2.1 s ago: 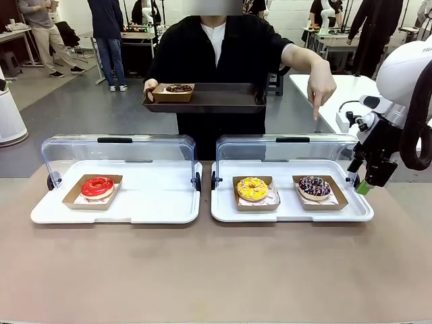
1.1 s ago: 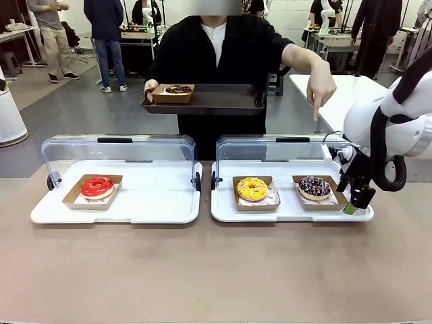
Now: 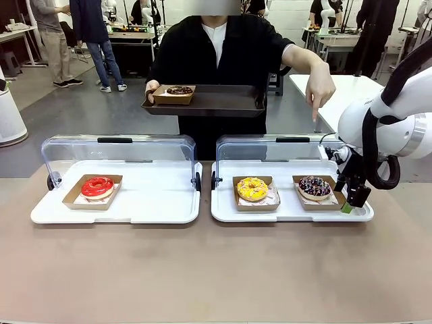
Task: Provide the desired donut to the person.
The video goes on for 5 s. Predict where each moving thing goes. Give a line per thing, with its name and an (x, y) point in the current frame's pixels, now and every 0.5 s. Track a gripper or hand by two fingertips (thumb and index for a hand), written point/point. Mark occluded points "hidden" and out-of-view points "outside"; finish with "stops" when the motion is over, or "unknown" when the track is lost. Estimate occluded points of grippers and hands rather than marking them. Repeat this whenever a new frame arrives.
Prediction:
sprinkled chocolate donut in paper box: (319, 192) (319, 192) (319, 192) (319, 192) (320, 192) (319, 192) (328, 170) (338, 147) (344, 127) (345, 113) (346, 109)
human hand on the right: (308, 103)/(315, 122) (308, 103)/(314, 122) (308, 104)/(314, 124) (308, 104)/(314, 124) (308, 103)/(314, 122) (308, 103)/(313, 122) (301, 96)/(306, 109) (294, 89)/(300, 96) (276, 88)/(279, 98) (260, 89)/(261, 105) (258, 89)/(260, 105)
robot's right gripper: (337, 192)/(344, 212) (337, 194)/(344, 214) (336, 200)/(342, 213) (338, 207)/(339, 210) (339, 208)/(339, 208) (339, 205)/(339, 205) (358, 194)/(358, 195) (378, 166)/(378, 166) (385, 118)/(385, 119) (383, 116)/(383, 116) (384, 115)/(384, 115)

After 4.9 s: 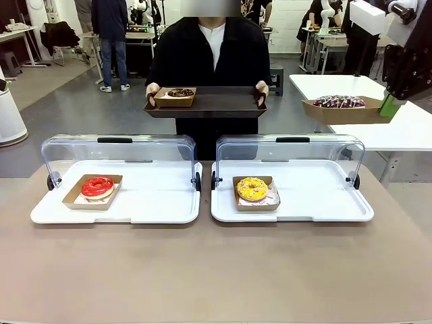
sprinkled chocolate donut in paper box: (346, 109) (346, 110) (340, 104) (299, 91) (258, 95) (246, 112) (243, 122) (240, 124) stops
dark serving tray: (205, 102) (204, 103) (208, 124) (209, 130) (208, 131) (208, 130) (208, 129) stops
dark glazed donut in paper box: (175, 97) (171, 97) (169, 115) (168, 123) (167, 124) (167, 123) stops
human hand on the left: (146, 96)/(153, 106) (140, 96)/(147, 107) (136, 111)/(141, 126) (133, 116)/(139, 132) (133, 117)/(138, 131) (133, 116)/(138, 130) stops
human hand on the right: (258, 88)/(260, 105) (259, 92)/(263, 106) (271, 112)/(275, 129) (275, 115)/(278, 134) (278, 116)/(278, 134) (278, 115)/(278, 133) (278, 114)/(277, 133) stops
robot's right gripper: (384, 115)/(384, 115) (384, 115)/(384, 115) (379, 110)/(379, 110) (322, 82)/(322, 82) (281, 99)/(281, 100) (264, 116)/(264, 116) (264, 130)/(264, 130) (256, 125)/(258, 134) (251, 121)/(254, 132) (251, 114)/(256, 133) (263, 116)/(272, 133)

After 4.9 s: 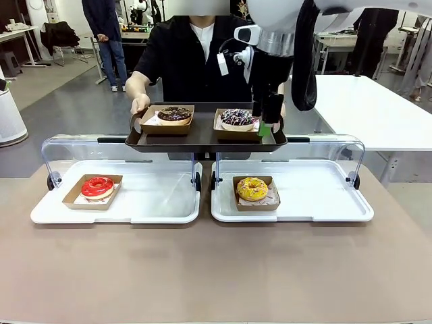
sprinkled chocolate donut in paper box: (238, 124) (237, 124) (236, 124) (235, 123) (234, 123) (241, 117) (262, 104) (287, 94) (318, 90) (327, 85) (351, 94)
dark serving tray: (207, 127) (205, 127) (204, 126) (203, 126) (202, 125) (211, 119) (237, 108) (269, 100) (307, 98) (332, 94) (356, 103)
dark glazed donut in paper box: (167, 119) (166, 119) (165, 119) (165, 118) (164, 116) (175, 111) (203, 102) (238, 97) (285, 97) (325, 97) (359, 108)
human hand on the left: (134, 113)/(138, 128) (132, 112)/(137, 127) (131, 111)/(136, 126) (131, 110)/(136, 125) (130, 110)/(136, 124) (145, 103)/(148, 118) (178, 94)/(178, 109) (217, 90)/(218, 105) (266, 93)/(271, 108) (319, 97)/(326, 107) (361, 109)/(362, 119)
human hand on the right: (277, 112)/(275, 130) (275, 111)/(273, 130) (273, 111)/(271, 130) (272, 110)/(270, 131) (271, 110)/(269, 131) (274, 104)/(274, 124) (285, 92)/(291, 109) (296, 83)/(307, 95) (307, 79)/(322, 82) (311, 76)/(323, 77) (324, 84)/(335, 86)
robot's right gripper: (257, 117)/(264, 135) (338, 77)/(362, 94) (385, 73)/(407, 92) (379, 87)/(400, 106) (380, 83)/(401, 102) (375, 81)/(397, 98) (396, 58)/(425, 62) (388, 83)/(417, 89) (390, 100)/(405, 114) (390, 107)/(400, 121) (390, 107)/(400, 121)

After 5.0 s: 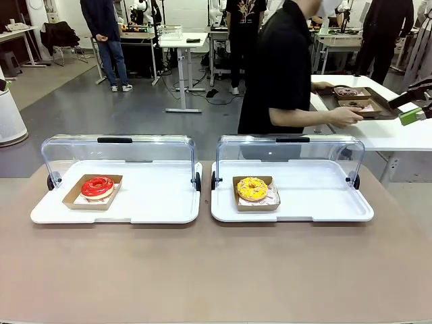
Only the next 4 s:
sprinkled chocolate donut in paper box: (351, 94) (358, 100) (362, 104) stops
dark serving tray: (356, 103) (365, 110) (370, 115) stops
dark glazed donut in paper box: (359, 108) (371, 115) (373, 119) stops
human hand on the left: (361, 109)/(362, 119) (375, 116)/(379, 125) (377, 119)/(382, 129) (375, 119)/(382, 131) stops
human hand on the right: (324, 84)/(335, 86) (333, 90)/(340, 95) (336, 94)/(344, 98) stops

